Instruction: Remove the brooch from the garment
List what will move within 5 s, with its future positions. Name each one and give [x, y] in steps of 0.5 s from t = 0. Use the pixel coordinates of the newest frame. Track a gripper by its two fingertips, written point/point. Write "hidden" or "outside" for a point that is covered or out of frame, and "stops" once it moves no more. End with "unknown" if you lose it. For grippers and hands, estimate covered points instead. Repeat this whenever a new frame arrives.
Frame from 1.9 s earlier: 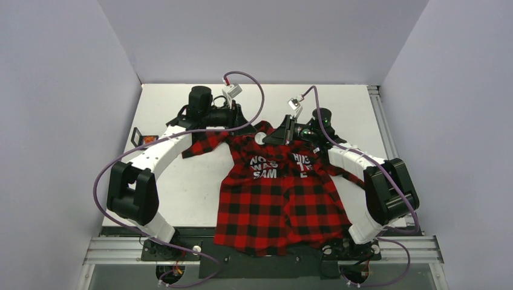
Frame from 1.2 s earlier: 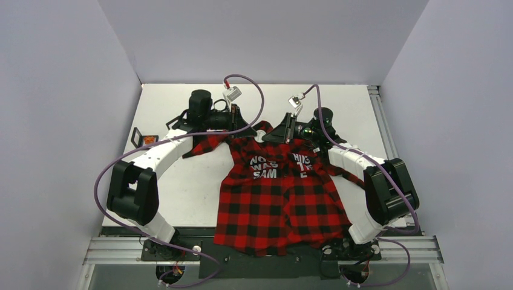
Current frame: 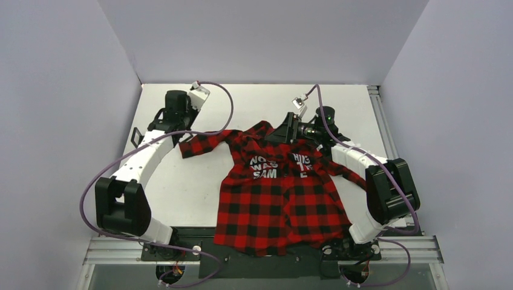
red and black plaid shirt: [284, 188] [284, 188] [284, 188] [284, 188] [284, 188] [284, 188] [284, 188] [284, 188] [284, 188] [285, 187] [292, 179]
robot's left gripper: [186, 118]/[186, 118] [179, 126]/[179, 126] [179, 129]/[179, 129] [179, 127]/[179, 127] [181, 132]/[184, 135] [189, 126]/[196, 133] [200, 133]/[210, 140] [201, 137]/[213, 144] [201, 144]/[212, 150] [203, 151]/[204, 152] [197, 160]/[197, 160]
robot's right gripper: [266, 138]/[270, 140] [266, 139]/[270, 141] [266, 139]/[270, 141] [266, 139]/[270, 141] [265, 139]/[270, 141] [267, 135]/[272, 136] [285, 121]/[294, 119] [283, 130]/[292, 125] [281, 134]/[290, 128] [291, 132]/[291, 132] [324, 126]/[324, 126]

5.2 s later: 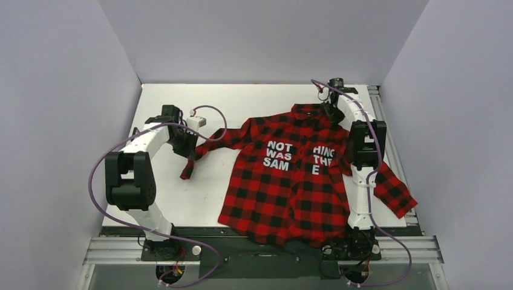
red and black plaid shirt: [295, 175] [293, 175] [292, 175] [291, 174] [290, 174] [290, 174] [291, 174] [291, 174] [288, 172] [282, 167] [281, 166]
robot's left gripper: [194, 159]/[194, 159] [179, 155]/[179, 155] [167, 161]/[167, 161] [163, 160]/[171, 162] [162, 154]/[174, 159] [162, 168]/[172, 174] [179, 153]/[191, 161] [234, 125]/[244, 133] [227, 122]/[227, 122] [215, 122]/[217, 123] [209, 114]/[227, 118]
robot's right gripper: [333, 124]/[333, 124] [336, 122]/[336, 122] [334, 122]/[334, 122] [326, 115]/[326, 115] [322, 112]/[330, 110] [320, 124]/[326, 121] [345, 145]/[350, 144] [352, 137]/[356, 135] [352, 129]/[355, 128] [351, 127]/[354, 125] [345, 119]/[357, 116]

